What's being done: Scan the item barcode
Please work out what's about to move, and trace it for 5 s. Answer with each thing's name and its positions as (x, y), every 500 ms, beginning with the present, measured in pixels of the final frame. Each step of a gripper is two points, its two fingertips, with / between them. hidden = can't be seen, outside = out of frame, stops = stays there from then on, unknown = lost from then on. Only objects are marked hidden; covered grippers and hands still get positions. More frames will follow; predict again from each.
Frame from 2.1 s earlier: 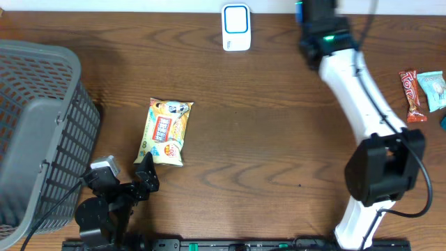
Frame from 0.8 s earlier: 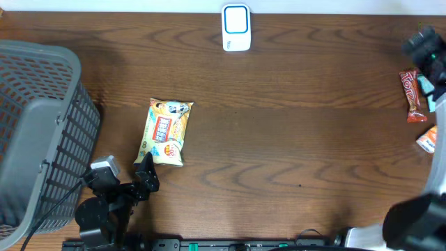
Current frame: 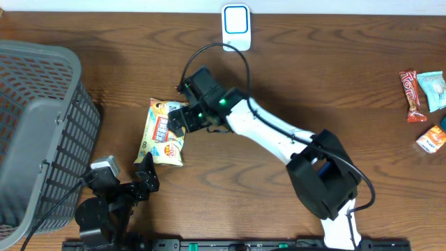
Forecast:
yellow snack bag: (164, 132) (164, 133) (164, 135) (194, 131) (228, 123) (249, 115) (258, 113) (259, 114) (260, 117) (259, 114) (242, 136)
robot's right gripper: (169, 126)/(197, 116) (159, 117)/(187, 114) (155, 120)/(181, 121) (186, 134)/(186, 134) (252, 89)/(272, 88) (259, 125)/(259, 125) (259, 101)/(268, 100) (262, 121)/(271, 120) (232, 103)/(263, 96) (254, 124)/(261, 121) (241, 128)/(241, 128)

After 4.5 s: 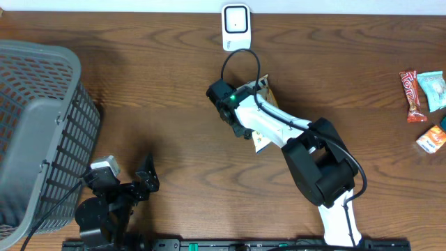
yellow snack bag: (259, 114) (242, 136) (229, 153) (230, 152) (233, 151) (229, 149) (223, 146) (223, 146) (224, 146) (227, 144) (237, 122)
robot's right gripper: (254, 124)/(261, 121) (241, 128)/(241, 128) (222, 159)/(231, 142) (219, 176)/(234, 147) (240, 156)/(240, 156) (219, 148)/(219, 148) (218, 146)/(218, 146) (218, 146)/(218, 146) (218, 145)/(218, 145) (218, 145)/(218, 145) (231, 129)/(231, 129)

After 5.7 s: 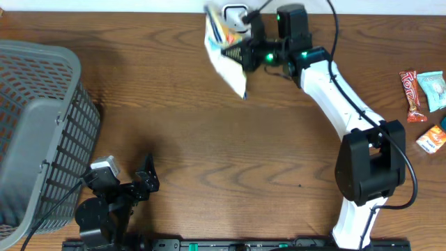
yellow snack bag: (227, 51) (233, 23) (265, 38) (332, 65) (385, 87) stops
robot's right gripper: (224, 44)/(224, 44) (227, 12)/(227, 12) (267, 33)/(267, 33) (407, 39)/(407, 39) (435, 75)/outside (408, 2)/outside (327, 10)/(376, 12) (313, 66)/(365, 62) (339, 60)/(396, 59) (352, 91)/(405, 91) (352, 124)/(398, 129)

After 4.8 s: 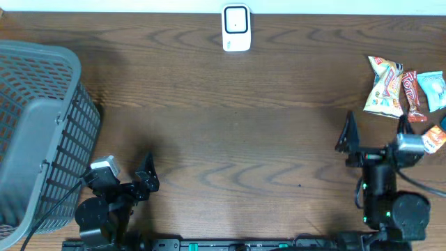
robot's left gripper: (115, 160)/(148, 154) (115, 160)/(148, 154) (115, 160)/(148, 154) (115, 160)/(148, 154) (115, 160)/(148, 154) (124, 159)/(157, 155) (117, 142)/(154, 142) (109, 144)/(147, 142) stops
robot's right gripper: (350, 112)/(399, 115) (357, 130)/(402, 137) (344, 137)/(382, 144) (339, 139)/(377, 146) stops

